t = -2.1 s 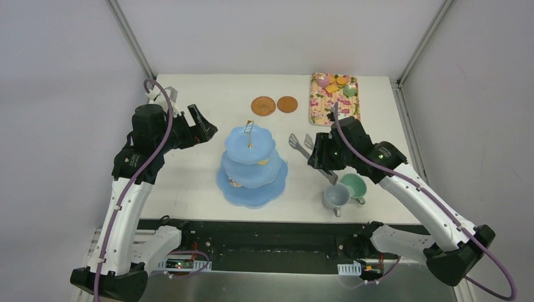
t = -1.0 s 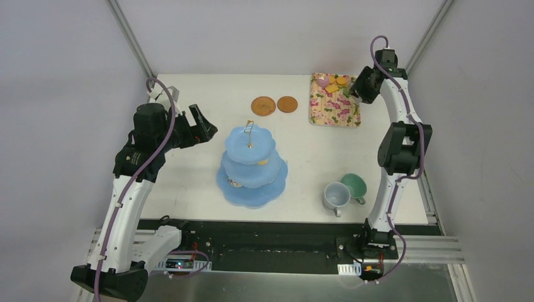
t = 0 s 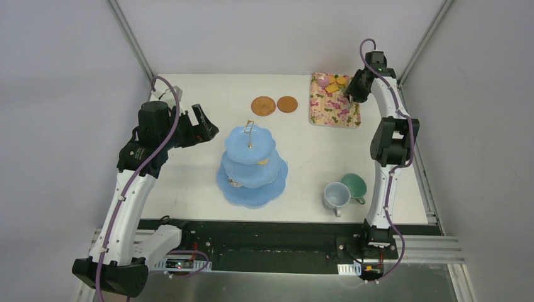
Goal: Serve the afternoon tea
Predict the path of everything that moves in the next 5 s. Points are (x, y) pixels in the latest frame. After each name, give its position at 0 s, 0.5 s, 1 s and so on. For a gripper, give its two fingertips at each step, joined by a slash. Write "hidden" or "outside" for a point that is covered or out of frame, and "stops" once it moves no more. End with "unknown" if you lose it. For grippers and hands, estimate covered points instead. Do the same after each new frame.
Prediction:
metal serving tongs: (350, 94) (353, 105) (328, 153) (306, 178) (279, 189) (268, 183) (263, 180) (283, 183) (317, 164) (358, 127) (347, 102)
green pastry: (350, 90) (345, 95) (301, 143) (272, 172) (247, 185) (237, 176) stops
robot's right gripper: (347, 96)/(353, 99) (351, 106)/(357, 108) (327, 157)/(331, 158) (308, 187)/(312, 186) (278, 195)/(282, 193) (267, 186)/(272, 184) (261, 184)/(270, 179) (275, 189)/(284, 184) (316, 184)/(323, 182) (353, 128)/(361, 131) (337, 85)/(346, 89)

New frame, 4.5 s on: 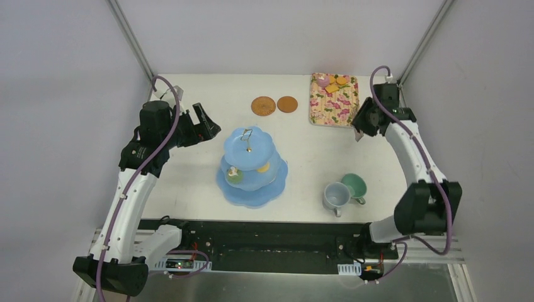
metal serving tongs: (357, 122) (346, 100) (335, 80) (331, 84) (330, 87) (330, 91) (330, 92) (321, 105) (309, 123) (297, 139) (301, 150)
pink pastry: (323, 81) (323, 81) (323, 81) (323, 81) (323, 81) hidden hidden hidden (282, 108) (265, 123) (265, 128)
robot's right gripper: (353, 124)/(360, 128) (336, 84)/(346, 88) (330, 82)/(342, 83) (325, 89)/(336, 87) (327, 92)/(338, 90) (328, 97)/(337, 94) (328, 95)/(334, 94) (342, 103)/(348, 104) (313, 127)/(318, 127) (296, 142)/(300, 141) (300, 157)/(303, 156)

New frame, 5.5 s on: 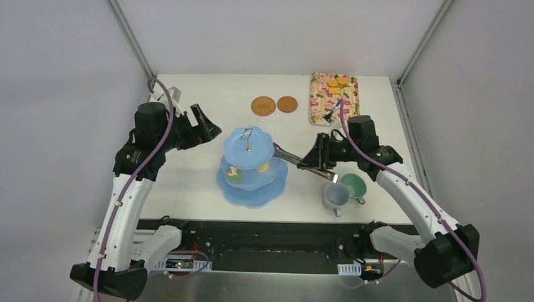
metal serving tongs: (303, 161) (295, 164) (291, 161) (298, 157) (320, 150) (348, 113) (350, 102) (348, 96) (346, 90) (345, 98) (345, 109)
green pastry: (234, 174) (234, 174) (237, 173) (235, 169) (230, 166) stops
robot's right gripper: (298, 166)/(301, 165) (289, 166)/(292, 164) (283, 163)/(290, 161) (290, 161)/(298, 158) (316, 154)/(325, 153) (347, 113)/(356, 116) (348, 90)/(358, 94) (344, 92)/(354, 96) (343, 94)/(353, 96) (339, 97)/(348, 98) (342, 108)/(350, 109)

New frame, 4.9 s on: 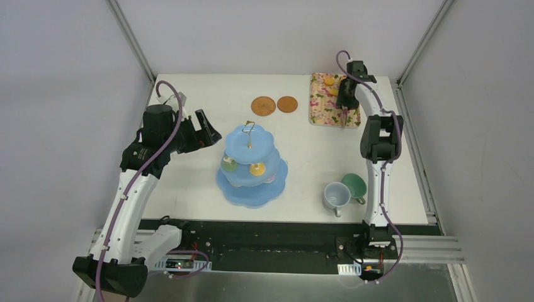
metal serving tongs: (345, 108) (345, 107) (345, 105) (341, 103) (338, 104) (340, 109) (345, 119) (310, 126) (290, 148) (287, 157) (284, 160)
rectangular orange biscuit: (335, 93) (334, 93) (333, 93) (333, 93) (331, 91) (333, 94) (337, 101) (283, 93) (257, 121) (252, 129) (249, 138)
robot's right gripper: (342, 107)/(349, 108) (346, 111)/(353, 112) (345, 109)/(353, 111) (336, 108)/(345, 108) (336, 111)/(343, 110) (337, 111)/(343, 112) (344, 122)/(347, 125) (308, 131)/(311, 132) (288, 153)/(292, 154) (286, 164)/(289, 164) (282, 165)/(290, 165)

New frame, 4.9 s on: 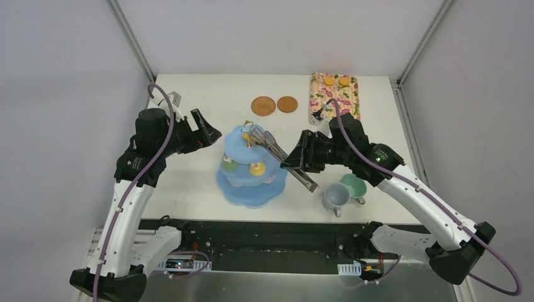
metal serving tongs: (284, 160) (287, 159) (289, 161) (290, 162) (292, 158) (325, 131) (346, 100) (343, 88) (336, 88) (332, 90) (331, 91)
robot's right gripper: (282, 165)/(289, 166) (288, 160)/(295, 160) (288, 166)/(293, 166) (288, 170)/(292, 169) (288, 165)/(292, 164) (323, 134)/(331, 134) (347, 106)/(355, 108) (337, 92)/(345, 95) (333, 94)/(342, 96) (327, 94)/(338, 96) (326, 97)/(335, 96)

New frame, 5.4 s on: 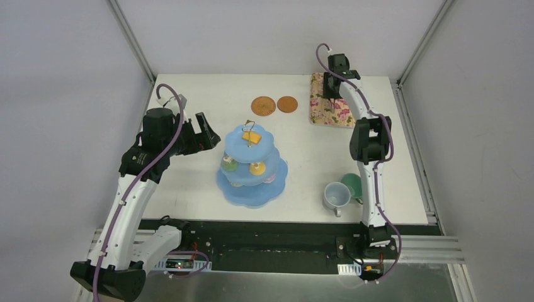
metal serving tongs: (330, 93) (340, 100) (342, 118) (327, 138) (306, 163) (282, 174) (268, 169) (270, 167) (277, 166) (305, 159) (341, 148)
round orange biscuit: hidden hidden hidden (290, 116) (268, 143) (244, 158) (236, 153) (235, 150) stops
robot's right gripper: (329, 97)/(335, 96) (335, 108)/(341, 109) (343, 121)/(350, 123) (327, 137)/(332, 137) (309, 170)/(312, 169) (284, 181)/(288, 178) (265, 173)/(271, 170) (262, 168)/(268, 165) (261, 172)/(272, 166) (314, 165)/(319, 163) (343, 134)/(351, 134)

